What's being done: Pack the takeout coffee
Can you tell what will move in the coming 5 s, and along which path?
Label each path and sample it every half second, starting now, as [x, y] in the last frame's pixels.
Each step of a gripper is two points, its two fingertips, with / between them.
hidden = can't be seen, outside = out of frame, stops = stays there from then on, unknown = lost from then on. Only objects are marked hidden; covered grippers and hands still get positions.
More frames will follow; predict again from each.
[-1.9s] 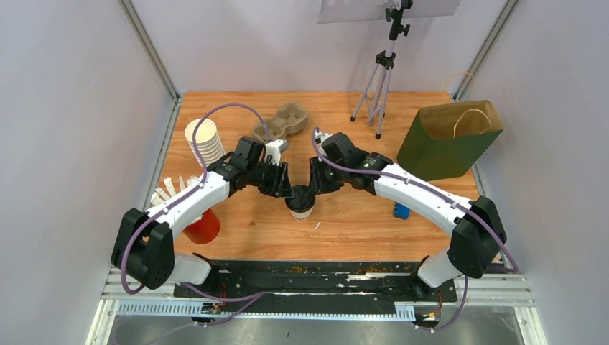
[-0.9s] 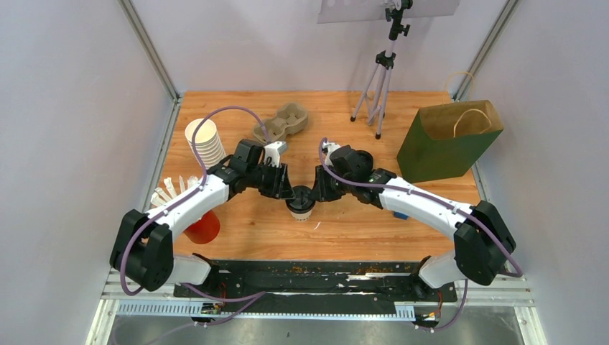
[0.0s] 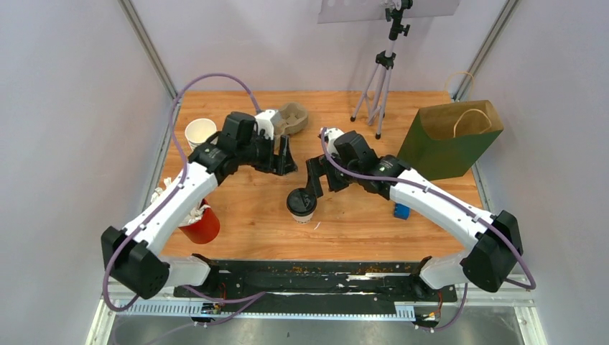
white coffee cup with black lid: [302, 205] [303, 206] [303, 206] [304, 203] [308, 202] [312, 207] [307, 204] [311, 207] [307, 205] [304, 203] [296, 182]
robot's left gripper: [278, 164]/[296, 168] [213, 142]/[244, 147] [190, 158]/[222, 160] [190, 162]/[222, 165] [191, 167]/[223, 170] [196, 169]/[227, 173] [202, 171]/[232, 173] [192, 168]/[222, 167] stops
robot's right gripper: [306, 190]/[330, 180] [284, 203]/[306, 184] [288, 205]/[308, 185] [291, 204]/[308, 188] [296, 178]/[314, 166] [296, 166]/[319, 152] [303, 198]/[326, 179] [306, 206]/[326, 183] [303, 211]/[322, 189] [300, 212]/[317, 190] [296, 199]/[311, 180]

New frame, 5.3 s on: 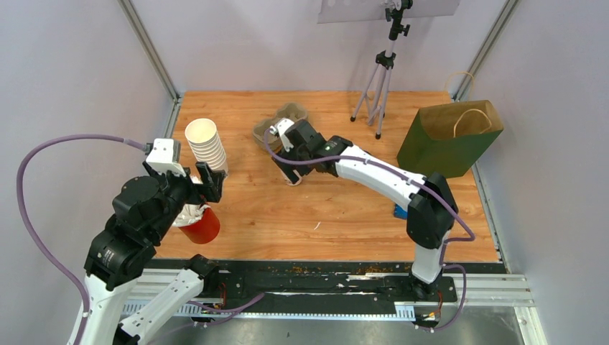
green paper cup: [203, 136] [203, 136] [203, 136] [203, 136] [203, 136] [203, 136] [204, 135] [203, 123] [203, 107] [251, 125] [287, 201]
robot's left gripper: [192, 168]/[224, 170] [190, 170]/[222, 171] [176, 144]/[208, 141] [179, 138]/[194, 134] [177, 135]/[187, 132] [181, 132]/[187, 131] [185, 133]/[187, 133] [184, 118]/[184, 118] [183, 102]/[183, 102] [234, 117]/[234, 117] [276, 194]/[276, 194]
robot's right gripper: [291, 174]/[308, 158] [296, 160]/[314, 146] [309, 151]/[327, 140] [311, 160]/[331, 149] [311, 163]/[332, 152] [312, 164]/[332, 153] [312, 163]/[333, 152] [314, 162]/[335, 151] [315, 162]/[336, 151] [335, 153]/[360, 144] [353, 161]/[372, 155]

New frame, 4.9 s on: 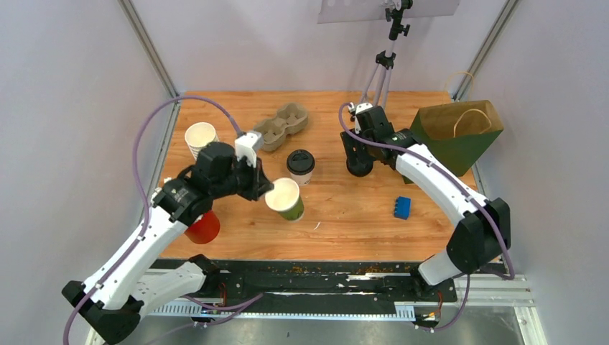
green paper cup: [285, 199] [296, 211] [303, 217] stops
robot's left gripper: [272, 184]/[272, 184] [286, 198]/[286, 198] [293, 204]/[293, 204] [291, 202]/[296, 204] [285, 191]/[295, 196] [278, 187]/[291, 194] [270, 180]/[291, 190] [266, 179]/[287, 189] stops
robot's right gripper: [351, 159]/[372, 152] [356, 168]/[369, 163] [348, 167]/[356, 164] [349, 168]/[351, 167] [350, 167]/[350, 167] [350, 162]/[351, 162] [350, 152]/[351, 152] [349, 159]/[350, 159] [354, 158]/[360, 156] [373, 157]/[379, 156] [372, 159]/[377, 158]

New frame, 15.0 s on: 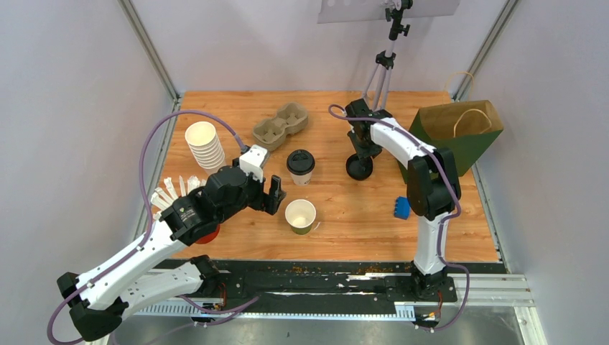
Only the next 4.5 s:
black plastic lid: [359, 166] [359, 165] [360, 165] [361, 165] [361, 164] [361, 163] [360, 152] [356, 140] [328, 152] [305, 163]
robot's left gripper: [261, 181]/[285, 193] [261, 181]/[285, 193] [261, 181]/[285, 193] [261, 181]/[285, 193] [261, 181]/[285, 193] [260, 181]/[284, 193] [260, 181]/[284, 193] [260, 179]/[286, 189] [261, 172]/[285, 182] [259, 155]/[283, 175]
robot's right gripper: [367, 159]/[373, 157] [370, 160]/[373, 159] [373, 159]/[373, 158] [371, 157]/[373, 156] [371, 157]/[372, 156] [370, 152]/[371, 151] [370, 146]/[371, 146] [371, 131]/[372, 130] [343, 149]/[344, 149] [318, 158]/[319, 157]

